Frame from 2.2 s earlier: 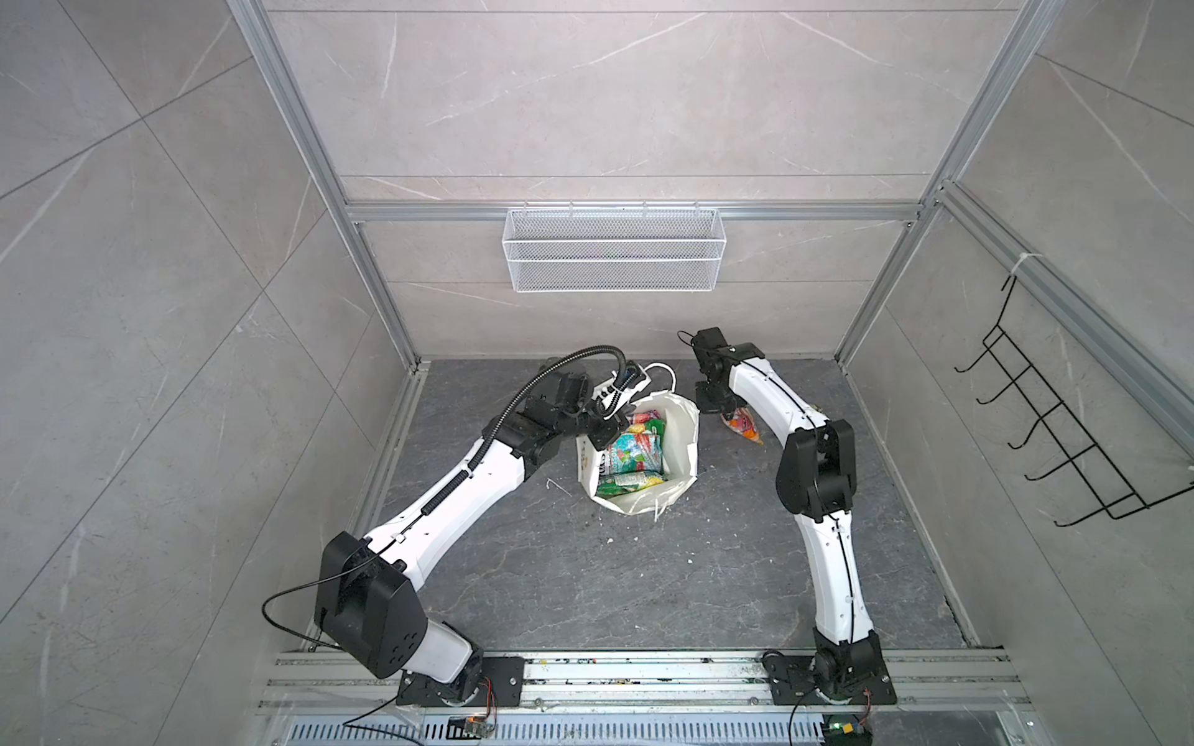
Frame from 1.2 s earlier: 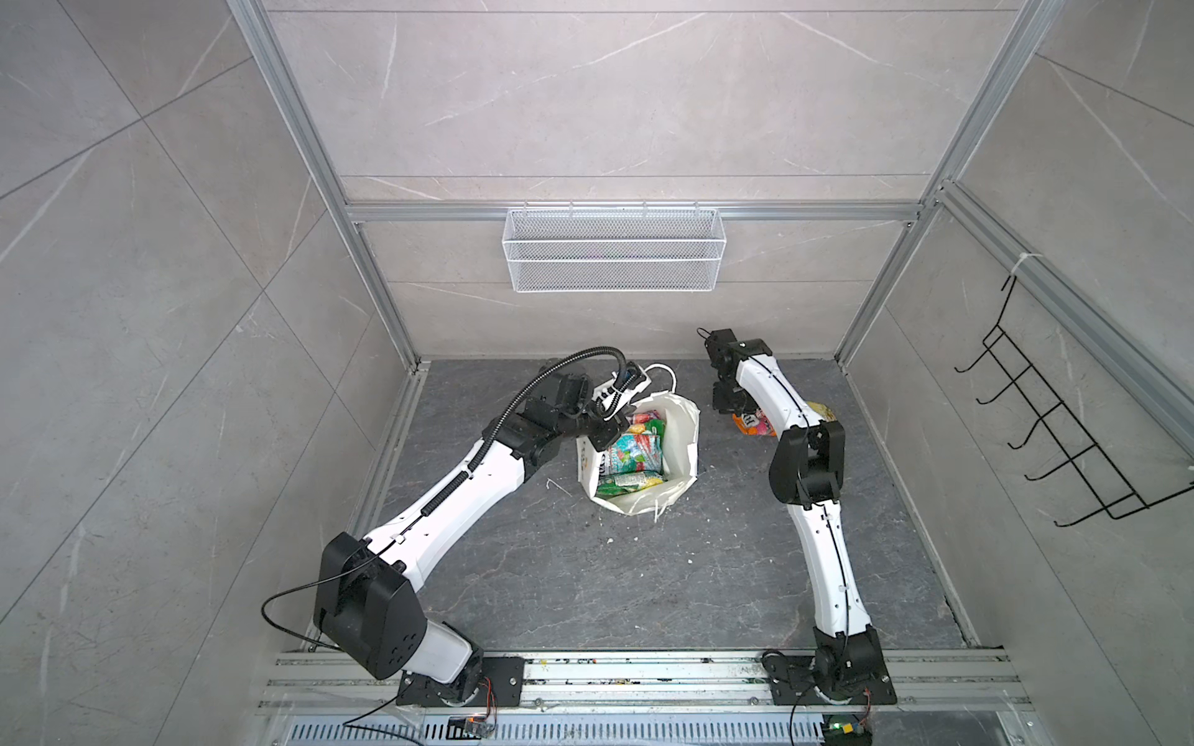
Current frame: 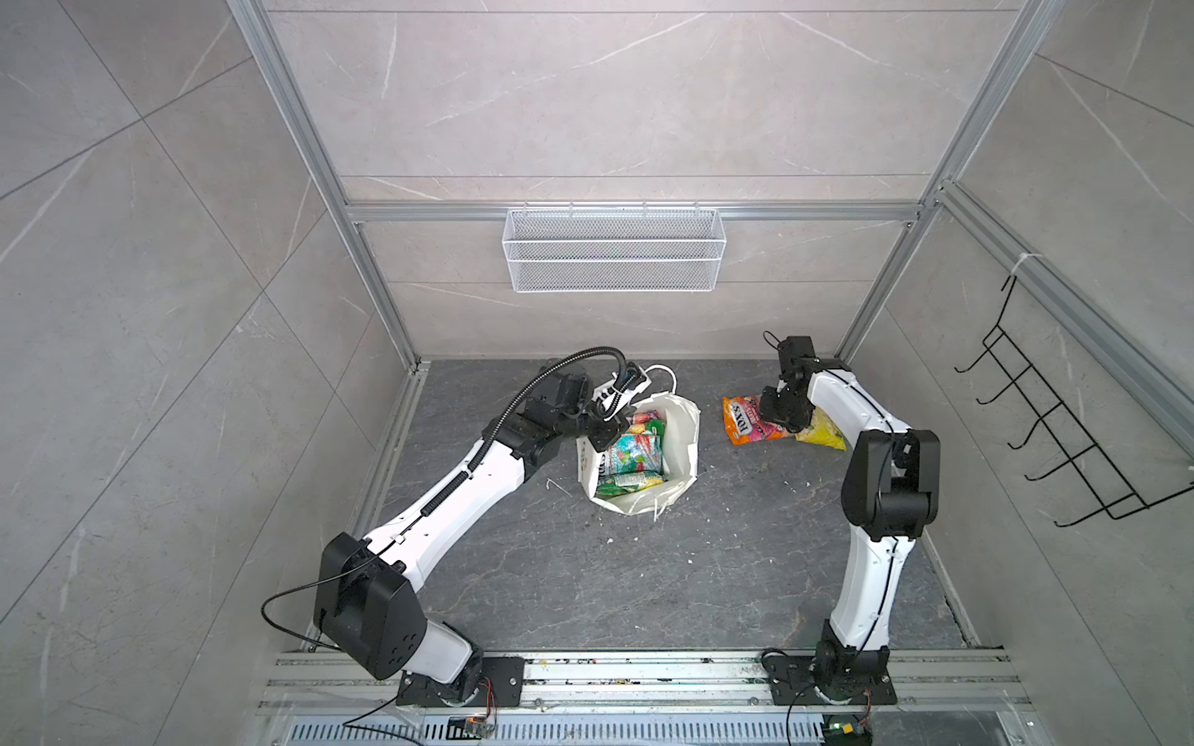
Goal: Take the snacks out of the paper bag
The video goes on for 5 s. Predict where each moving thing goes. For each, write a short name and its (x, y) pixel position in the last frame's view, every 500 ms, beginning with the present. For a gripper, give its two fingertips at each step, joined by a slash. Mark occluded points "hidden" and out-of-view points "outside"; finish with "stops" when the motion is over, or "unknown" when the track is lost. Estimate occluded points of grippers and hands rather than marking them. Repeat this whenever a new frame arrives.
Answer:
green and yellow candy packet: (631, 468) (631, 468) (631, 468) (631, 470) (636, 478) (639, 482) (642, 485) (644, 483) (645, 481) stops
robot's left gripper: (634, 409)/(635, 410) (634, 409)/(635, 410) (635, 411)/(635, 413) (635, 417)/(636, 418) (634, 421)/(635, 422) (634, 431)/(635, 432) (637, 434)/(638, 435) (636, 432)/(637, 433) stops
robot's right gripper: (765, 419)/(782, 423) (778, 431)/(796, 436) (761, 387)/(774, 391) (683, 451)/(685, 449) (636, 486)/(636, 486) (651, 479)/(658, 476) (645, 467)/(670, 460) (630, 457)/(663, 452) (643, 453)/(646, 453) (656, 450)/(657, 450) (654, 444)/(655, 444)

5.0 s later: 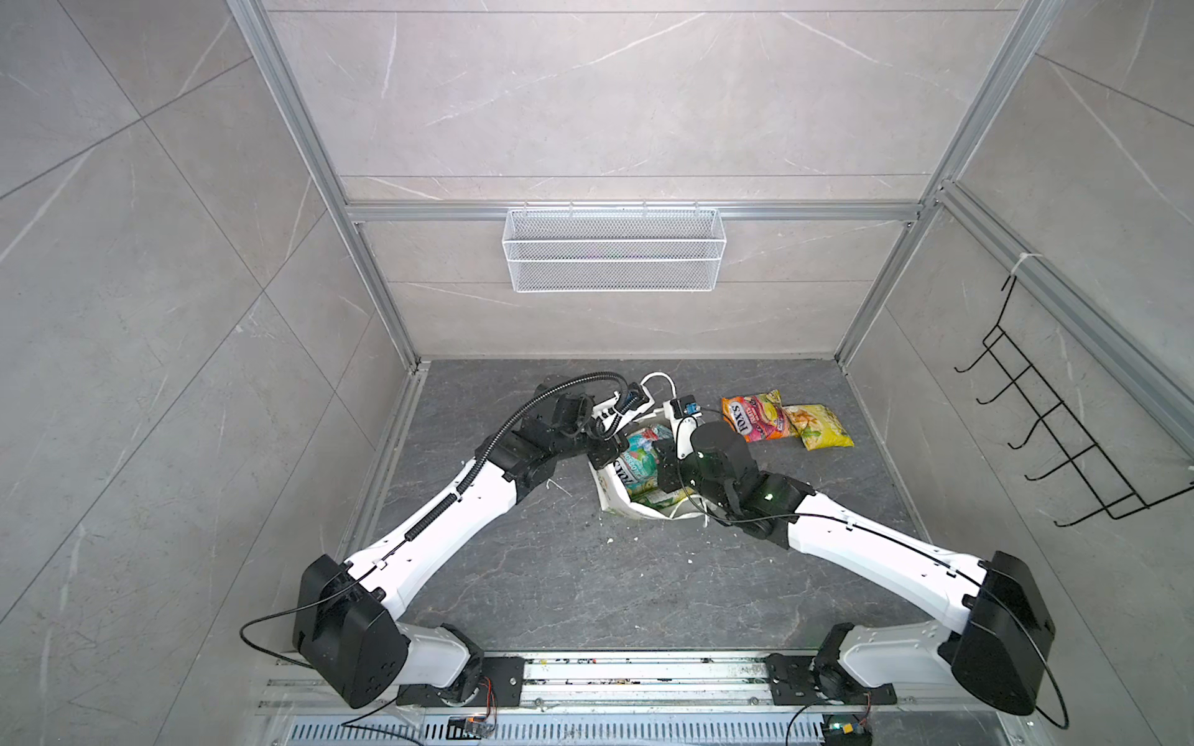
teal candy packet: (647, 457) (653, 448) (666, 438) (709, 414) (754, 414) (761, 481) (763, 507) (763, 507) (746, 504) stops
robot's right gripper: (654, 444)/(655, 444) (669, 429)/(669, 429) (682, 419)/(682, 419) (719, 390)/(719, 390) (796, 374)/(797, 374) (783, 452)/(784, 452) (763, 462)/(784, 469) (760, 495)/(791, 511) (742, 491)/(768, 501) (711, 466)/(741, 468) (708, 481)/(739, 484)

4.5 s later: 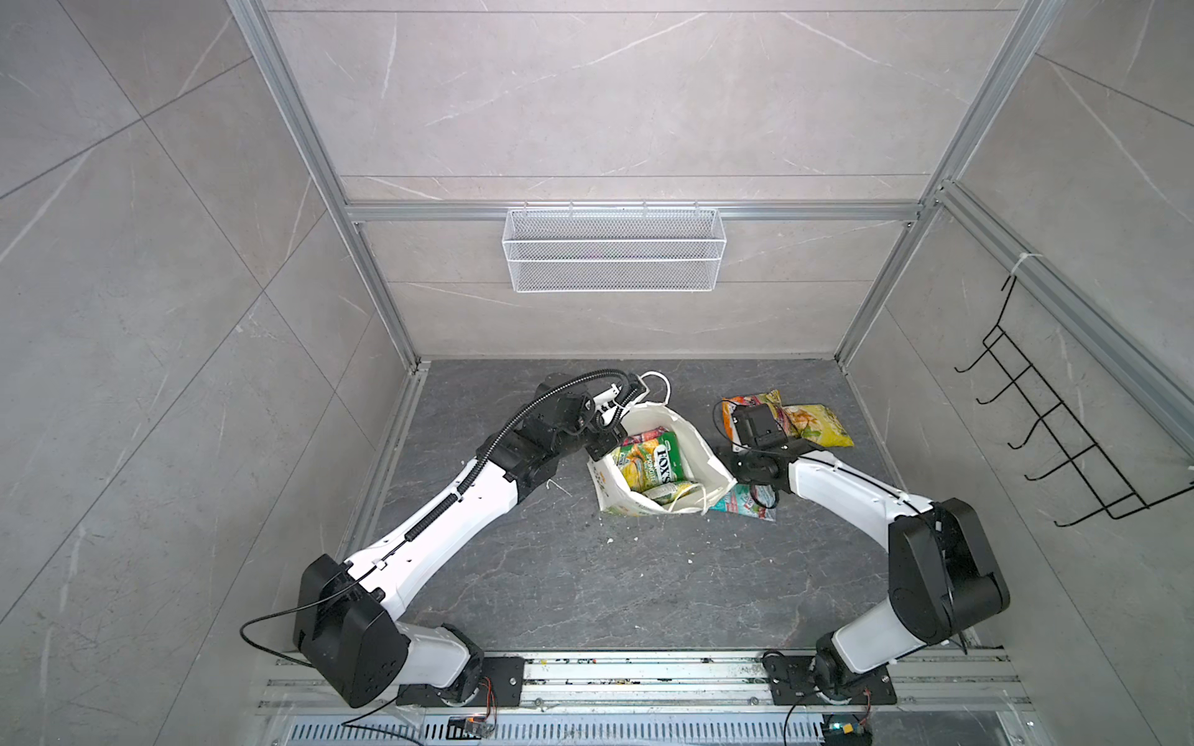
teal candy packet: (741, 496) (741, 496) (747, 496) (776, 499) (791, 502) (797, 500) (822, 494) (829, 491) stops
robot's right gripper: (711, 466)/(741, 468) (708, 481)/(739, 484) (720, 479)/(744, 481) (763, 486)/(786, 486) (745, 479)/(780, 483) (762, 503)/(793, 505) (790, 495)/(814, 493) (799, 491)/(824, 485) (834, 478)/(866, 498) (861, 496)/(881, 529) (843, 482)/(856, 511)

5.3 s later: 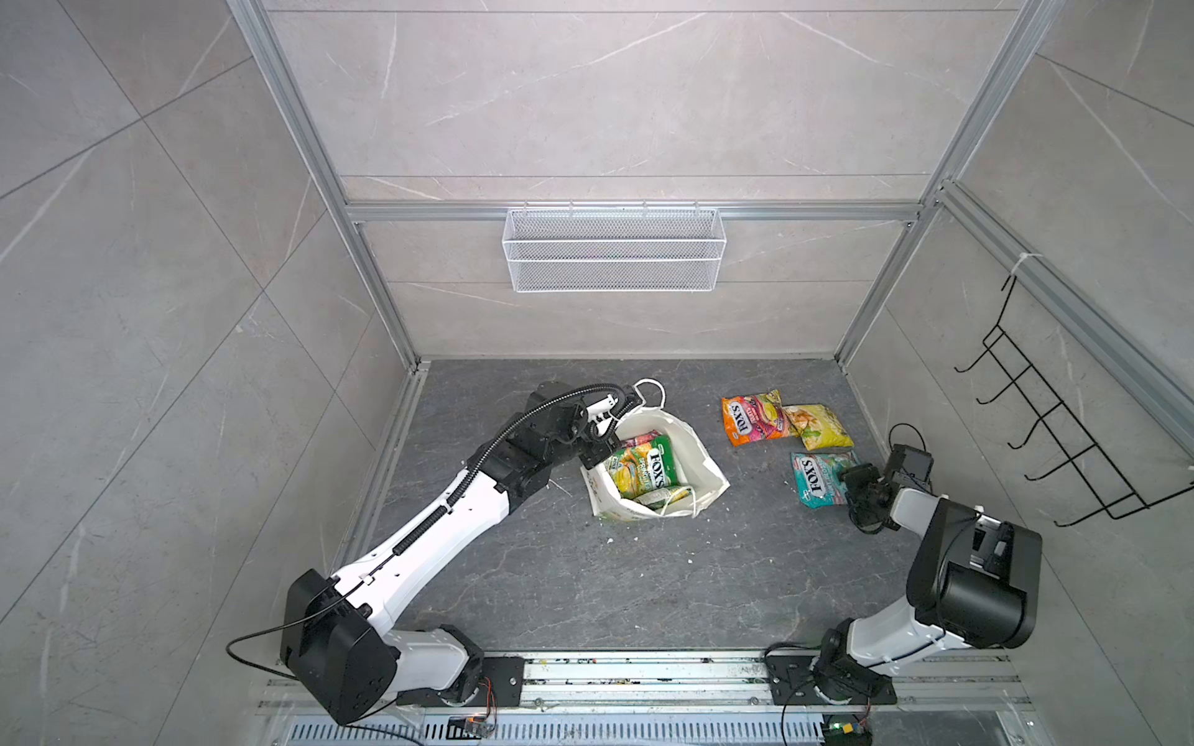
white paper bag: (651, 466) (651, 466) (651, 466) (651, 466) (653, 470) (658, 479) (660, 488) (660, 493) (665, 502) (670, 508) (672, 509)
green and yellow candy packet: (642, 466) (642, 466) (642, 466) (642, 466) (643, 468) (644, 471) (646, 477) (648, 484) (653, 497) (658, 505) (660, 507)
robot's left gripper: (620, 418)/(621, 419) (620, 418)/(621, 419) (620, 418)/(621, 419) (620, 418)/(621, 419) (622, 420)/(623, 422) (632, 436)/(633, 438) (642, 456)/(643, 457) (647, 465)/(648, 466) (658, 483)/(659, 485) (664, 492)/(665, 494) (667, 497)/(667, 498)
robot's right gripper: (840, 476)/(852, 505) (832, 493)/(843, 524) (835, 477)/(843, 505) (833, 472)/(839, 500) (852, 450)/(864, 477) (763, 407)/(771, 408) (681, 446)/(684, 443) (686, 511)/(689, 507) (672, 528)/(675, 524) (689, 522)/(697, 514) (666, 544)/(678, 528)

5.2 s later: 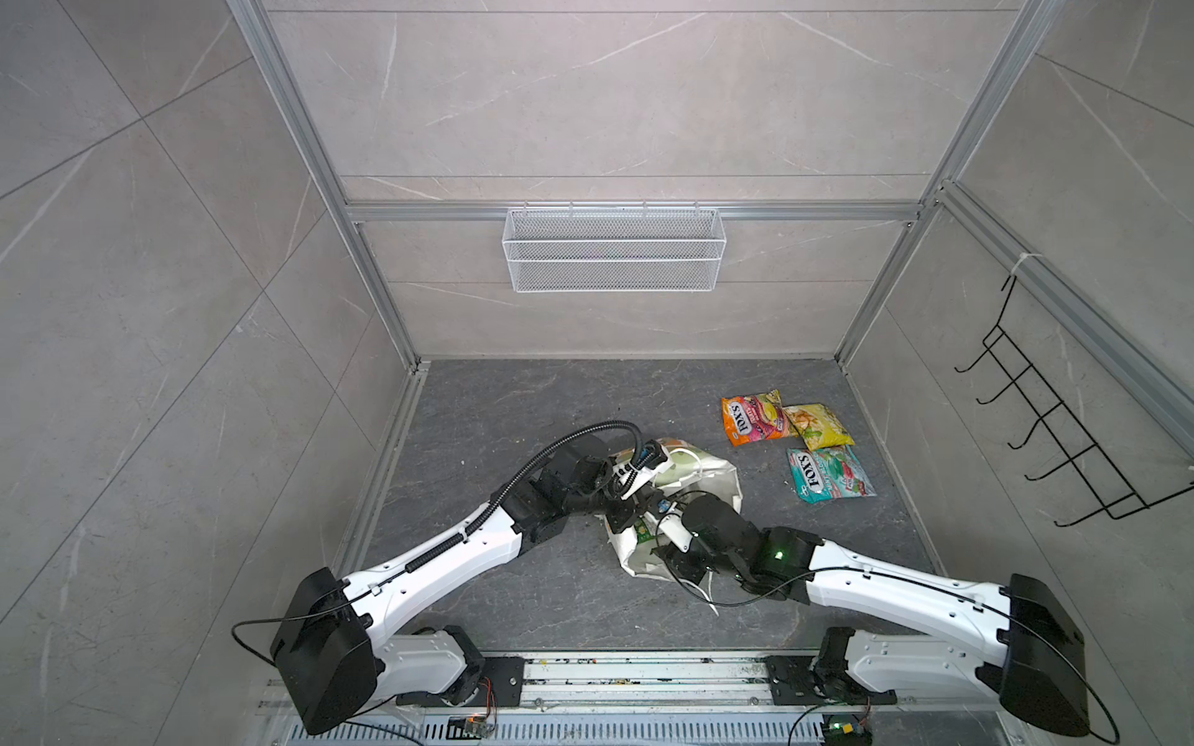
white paper bag: (672, 509) (668, 511) (668, 515) (668, 515) (665, 507) (660, 496) (648, 478) (638, 469) (608, 461) (585, 454) (587, 477)
green and yellow candy packet: (660, 507) (657, 509) (659, 511) (659, 511) (657, 504) (655, 499) (659, 469) (688, 418) (743, 386) (744, 432) (750, 463)
robot's left gripper: (661, 493)/(662, 494) (646, 490)/(647, 491) (650, 491)/(651, 492) (653, 488)/(654, 490) (654, 484)/(655, 486) (643, 472)/(644, 474) (619, 448)/(620, 449) (595, 426)/(596, 428) (555, 405)/(557, 405) (580, 426)/(581, 427) (607, 469)/(608, 471)
robot's right gripper: (654, 552)/(669, 530) (652, 544)/(665, 519) (657, 537)/(662, 526) (661, 522)/(661, 521) (671, 516)/(671, 515) (679, 495)/(679, 494) (683, 457)/(683, 456) (718, 405)/(719, 404) (775, 367)/(775, 367) (754, 424)/(755, 424) (756, 454)/(756, 454)

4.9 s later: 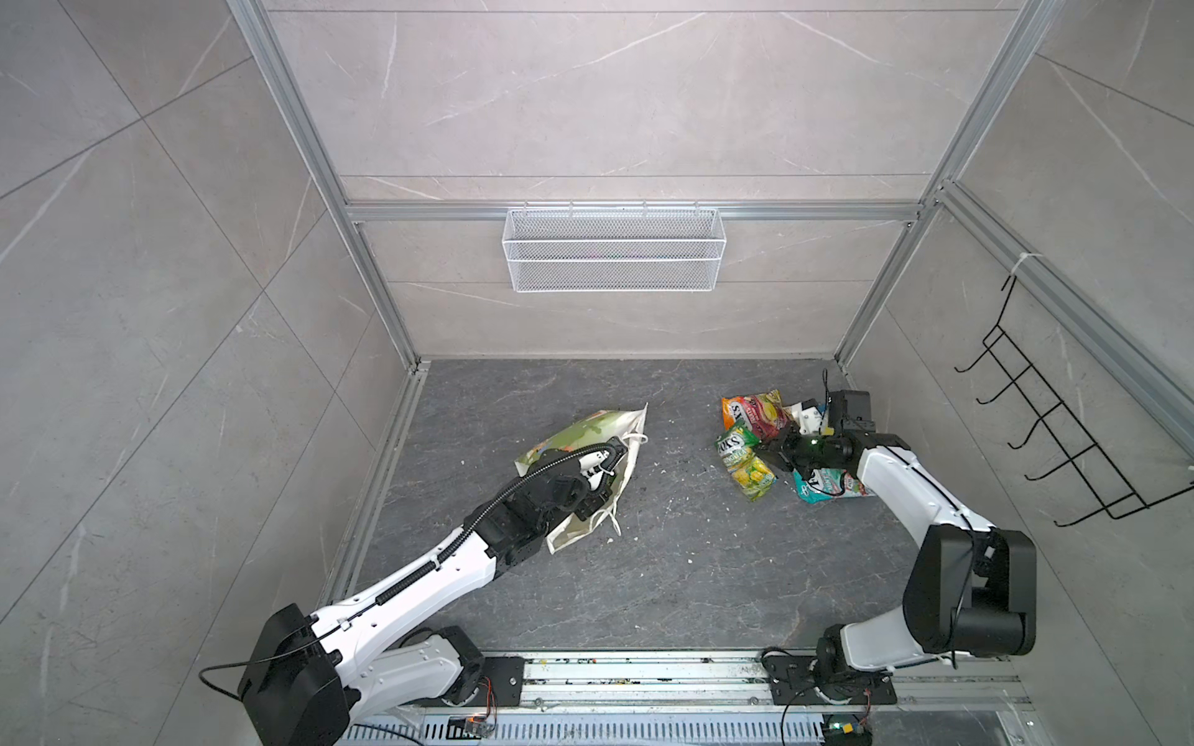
white paper bag: (584, 474) (601, 488) (612, 491) stops
green and yellow candy packet: (748, 461) (756, 473) (760, 479) (759, 479) (759, 481) stops
robot's left gripper: (603, 463)/(603, 464) (612, 486)/(613, 487) stops
robot's right gripper: (754, 449)/(754, 450) (767, 462)/(768, 463) (777, 473)/(777, 474) (776, 468)/(783, 473) (767, 451)/(795, 462) (743, 471)/(787, 479) (747, 475)/(786, 481) (730, 452)/(769, 455) (732, 473)/(770, 474) (741, 476)/(774, 478) (744, 474)/(776, 478)

